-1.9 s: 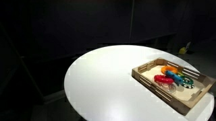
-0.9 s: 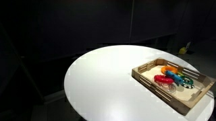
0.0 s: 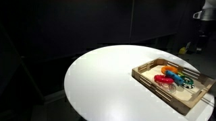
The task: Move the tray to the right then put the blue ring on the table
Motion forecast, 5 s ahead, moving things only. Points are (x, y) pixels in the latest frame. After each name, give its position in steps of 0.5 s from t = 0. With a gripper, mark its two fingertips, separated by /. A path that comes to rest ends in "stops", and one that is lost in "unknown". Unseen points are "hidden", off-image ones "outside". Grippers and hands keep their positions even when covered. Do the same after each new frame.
wooden tray: (173, 83) (173, 83) (173, 83) (173, 83) (174, 82) (175, 81) (177, 79) (181, 76) (184, 74) (185, 73) (186, 72)
blue ring: (174, 77) (174, 77) (174, 77) (174, 77) (175, 76) (176, 76) (178, 74) (182, 72) (185, 69) (186, 68) (187, 67)
red ring: (164, 80) (164, 80) (164, 80) (164, 80) (165, 79) (166, 78) (168, 77) (172, 73) (175, 71) (177, 70) (178, 69)
orange ring: (169, 71) (169, 71) (169, 71) (169, 71) (170, 70) (171, 69) (173, 68) (177, 66) (180, 65) (180, 64) (181, 63)
green ring: (186, 80) (186, 80) (186, 80) (186, 80) (187, 80) (188, 79) (189, 78) (193, 75) (196, 72) (196, 71) (196, 70)
black and white ring: (188, 85) (188, 85) (188, 85) (188, 85) (188, 84) (189, 83) (191, 82) (195, 79) (197, 77) (198, 75) (198, 73)
clear ring: (167, 87) (167, 87) (167, 87) (167, 87) (168, 87) (169, 86) (171, 84) (175, 80) (178, 78) (179, 76) (180, 75)
gripper: (204, 49)/(199, 54) (204, 50)/(198, 55) (195, 53)/(190, 58) (185, 60)/(180, 66) (182, 65)/(179, 69) (181, 65)/(179, 68) (185, 64)/(182, 67) (191, 62)/(188, 64) (193, 60)/(190, 62) (193, 59)/(189, 61) (194, 58)/(190, 60)

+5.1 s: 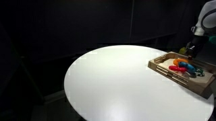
blue ring: (187, 67) (187, 67) (187, 67) (187, 67) (187, 67) (187, 67) (187, 67) (186, 67) (183, 66) (179, 63) (173, 60)
gripper: (194, 58)/(190, 59) (193, 53)/(185, 57) (187, 50)/(180, 52) (187, 50)/(180, 53) (186, 51)/(180, 53) (184, 53)/(178, 56) (186, 59)/(180, 62) (186, 63)/(182, 67) (183, 65)/(181, 66) (179, 63)/(178, 64) (174, 59)/(172, 60)

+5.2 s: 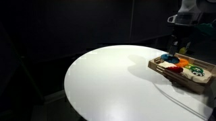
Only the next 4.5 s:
blue ring: (170, 59) (161, 60) (157, 69) (159, 77) (162, 82) (162, 86) (163, 90) stops
gripper: (171, 58)/(170, 60) (162, 59)/(162, 61) (157, 69)/(157, 71) (161, 77)/(161, 80) (162, 80)/(163, 83) (164, 81)/(167, 89) (166, 74)/(169, 83) (177, 63)/(177, 71) (188, 52)/(187, 57) (196, 37)/(193, 42)

